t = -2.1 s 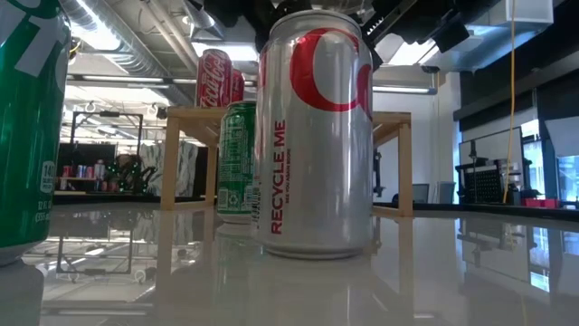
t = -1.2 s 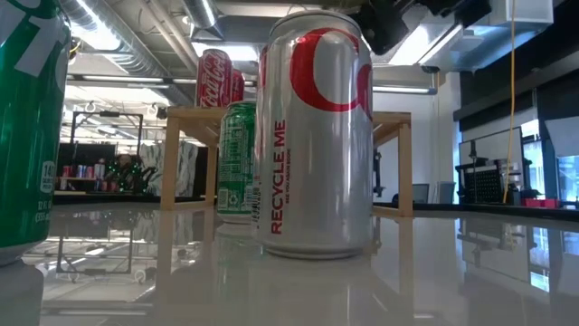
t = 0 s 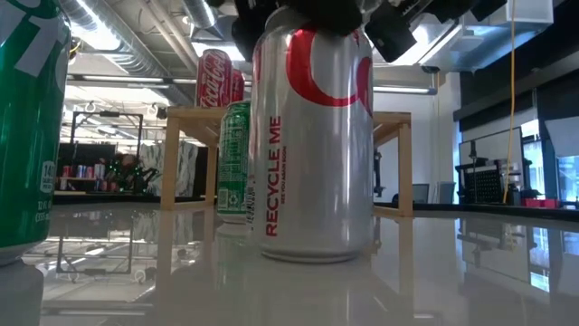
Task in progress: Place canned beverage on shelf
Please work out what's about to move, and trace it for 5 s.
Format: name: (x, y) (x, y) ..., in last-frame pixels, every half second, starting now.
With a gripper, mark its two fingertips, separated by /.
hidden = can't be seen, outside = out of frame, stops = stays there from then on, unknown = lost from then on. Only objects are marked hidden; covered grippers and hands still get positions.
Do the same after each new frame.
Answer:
silver Diet Coke can: (311, 136) (314, 134) (318, 133) (323, 133) (329, 134) (334, 135) (338, 138) (342, 142) stops
robot's left gripper: (334, 87)/(350, 33) (339, 83)/(341, 41) (359, 81)/(326, 38) (367, 74)/(307, 33) (371, 67)/(302, 27) (377, 76)/(320, 48) (376, 78)/(317, 49) (380, 84)/(330, 61) (381, 83)/(331, 64) (385, 80)/(351, 56) (371, 95)/(371, 49)

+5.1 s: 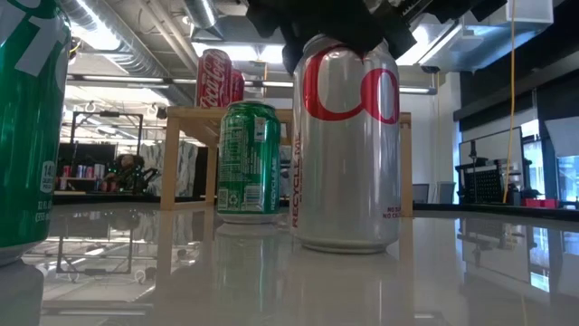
silver Diet Coke can: (346, 143) (346, 143) (345, 143) (328, 140) (313, 137) stops
robot's left gripper: (369, 96)/(373, 48) (367, 97)/(375, 43) (368, 96)/(375, 47) (371, 82)/(360, 38) (369, 55)/(315, 2) (365, 57)/(305, 8) (369, 67)/(318, 27) (369, 67)/(318, 28) (369, 67)/(318, 27) (372, 64)/(320, 27) (379, 71)/(321, 22)
robot's right gripper: outside/(380, 26) outside/(380, 26) outside/(380, 26) outside/(393, 1) outside stops

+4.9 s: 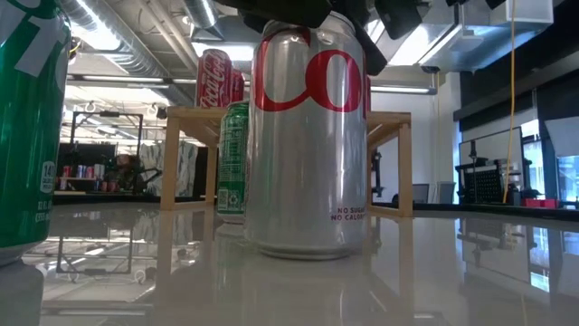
silver Diet Coke can: (308, 137) (316, 141) (316, 141) (316, 141) (317, 141) (320, 141) (320, 142) (318, 143) (318, 143) (318, 143) (323, 139)
robot's left gripper: (377, 68)/(321, 20) (389, 67)/(355, 20) (355, 33)/outside (306, 59)/outside (307, 55)/outside (322, 67)/outside (328, 66)/outside (343, 30)/outside (315, 85)/(349, 31) (301, 113)/(326, 74) (317, 104)/(316, 76)

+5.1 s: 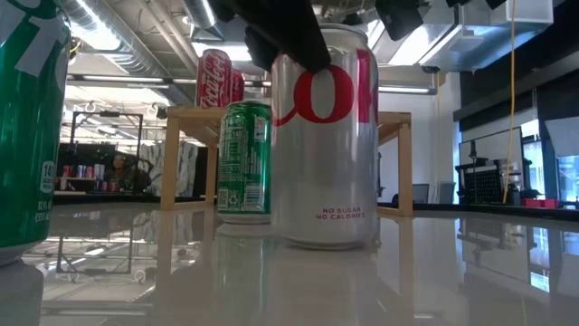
silver Diet Coke can: (324, 139) (331, 137) (339, 135) (346, 134) (347, 139) stops
robot's left gripper: (319, 105)/(316, 77) (347, 96)/(333, 49) (352, 93)/(316, 57) (352, 94)/(322, 61) (353, 96)/(330, 63) (365, 85)/(344, 41) (368, 13)/outside outside outside outside outside
robot's right gripper: outside/(390, 2) outside/(390, 2) outside/(390, 2) outside/(390, 2) outside/(390, 2) outside/(391, 1) outside outside outside outside/(418, 33) outside/(350, 22)

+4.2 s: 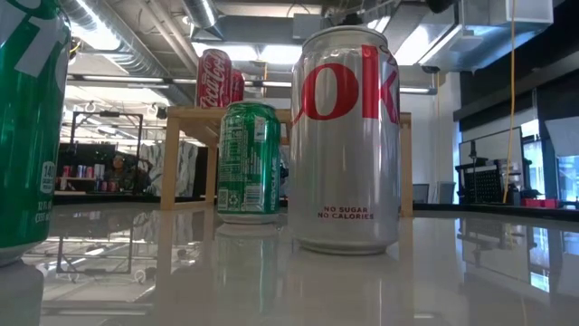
silver Diet Coke can: (345, 142) (345, 142) (345, 142) (344, 142) (343, 142) (347, 121) (364, 34) (367, 12) (365, 33) (370, 61) (365, 79)
robot's left gripper: outside outside outside outside outside outside outside outside outside (249, 12)/outside (250, 15)/outside
robot's right gripper: outside outside/(385, 11) outside/(339, 54) (368, 56)/(336, 104) (359, 89)/(332, 124) (354, 87)/(334, 115) outside/(354, 19) outside (366, 10)/(364, 31) (368, 39)/(369, 57) (362, 65)/(365, 79)

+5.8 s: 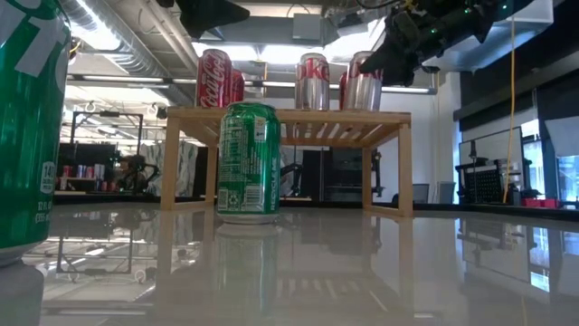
robot's left gripper: (250, 15)/outside (250, 15)/outside (250, 15)/outside (250, 15)/outside (250, 15)/outside (249, 15)/outside outside outside (261, 45)/(277, 4) (245, 92)/(266, 66) (250, 124)/(275, 112)
robot's right gripper: (361, 68)/(364, 83) (361, 69)/(364, 83) (361, 68)/(364, 83) (360, 67)/(365, 85) (366, 66)/(372, 82) (381, 56)/(386, 74) (416, 48)/(419, 72) (423, 28)/(416, 61) (431, 18)/(413, 55) (451, 5)/(419, 48) (445, 17)/(414, 59)

